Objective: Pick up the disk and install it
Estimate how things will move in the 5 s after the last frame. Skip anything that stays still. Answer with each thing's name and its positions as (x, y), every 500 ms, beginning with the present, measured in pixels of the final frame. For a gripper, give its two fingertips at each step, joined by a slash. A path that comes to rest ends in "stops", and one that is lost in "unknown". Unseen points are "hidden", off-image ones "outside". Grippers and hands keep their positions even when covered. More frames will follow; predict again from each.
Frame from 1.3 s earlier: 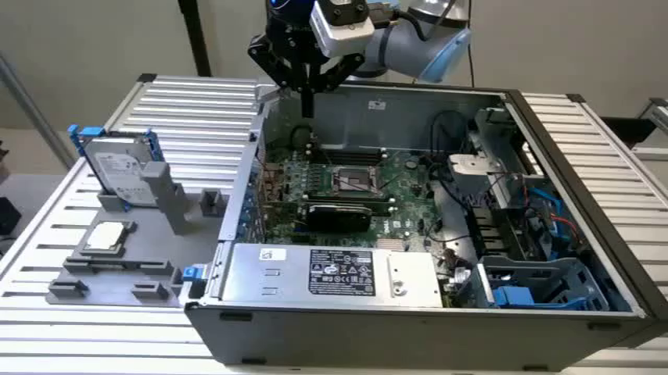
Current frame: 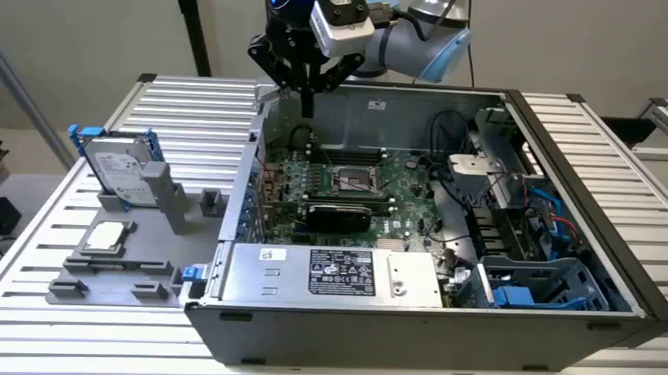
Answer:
gripper: (335, 119)/(335, 119) (324, 119)/(324, 119) (305, 118)/(305, 118) (287, 118)/(287, 118) (268, 116)/(268, 116) (249, 114)/(249, 114) (230, 111)/(230, 111) (211, 108)/(211, 108) (192, 105)/(192, 105) (172, 104)/(172, 104) (153, 103)/(153, 103)

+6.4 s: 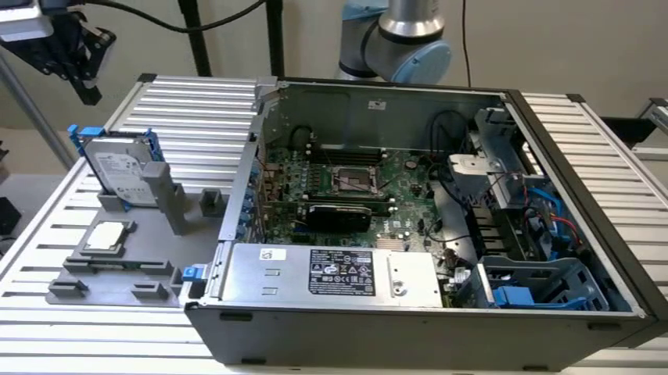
gripper: (99, 104)/(99, 104) (81, 106)/(81, 106) (75, 107)/(75, 107) (75, 107)/(75, 107) (75, 107)/(75, 107) (76, 107)/(76, 107) (83, 108)/(83, 108) stops

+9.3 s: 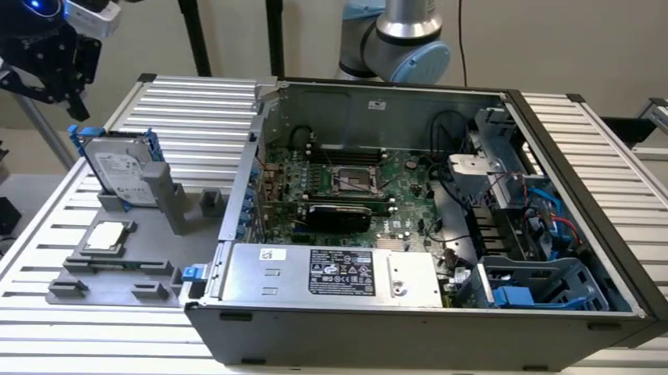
gripper: (81, 121)/(81, 121) (81, 122)/(81, 122) (81, 123)/(81, 123) (82, 123)/(82, 123) (84, 124)/(84, 124) (85, 125)/(85, 125) (87, 127)/(87, 127) (98, 98)/(68, 142) (99, 100)/(70, 144) (102, 104)/(74, 148) (104, 109)/(77, 153)

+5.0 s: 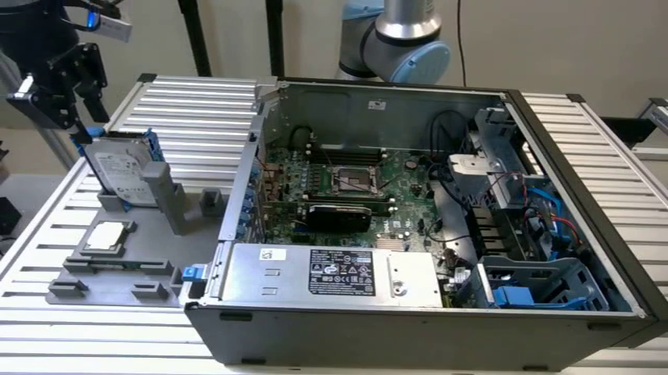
gripper: (104, 109)/(77, 153) (105, 112)/(79, 157) (105, 115)/(79, 160) (106, 119)/(81, 163) (107, 122)/(83, 167) (107, 126)/(84, 171) (108, 128)/(85, 173) stops

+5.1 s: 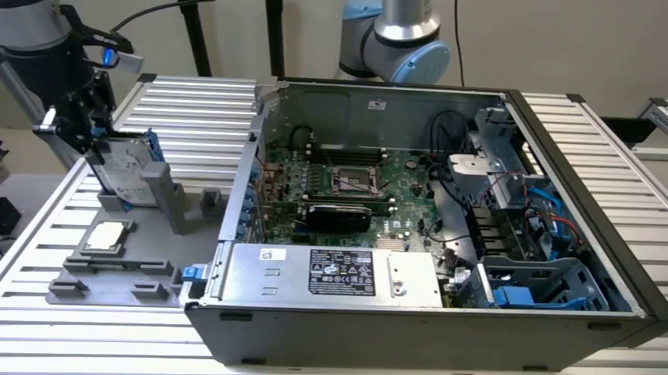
gripper: (110, 130)/(89, 175) (109, 130)/(89, 175) (109, 130)/(89, 175) (102, 158)/(102, 158) stops

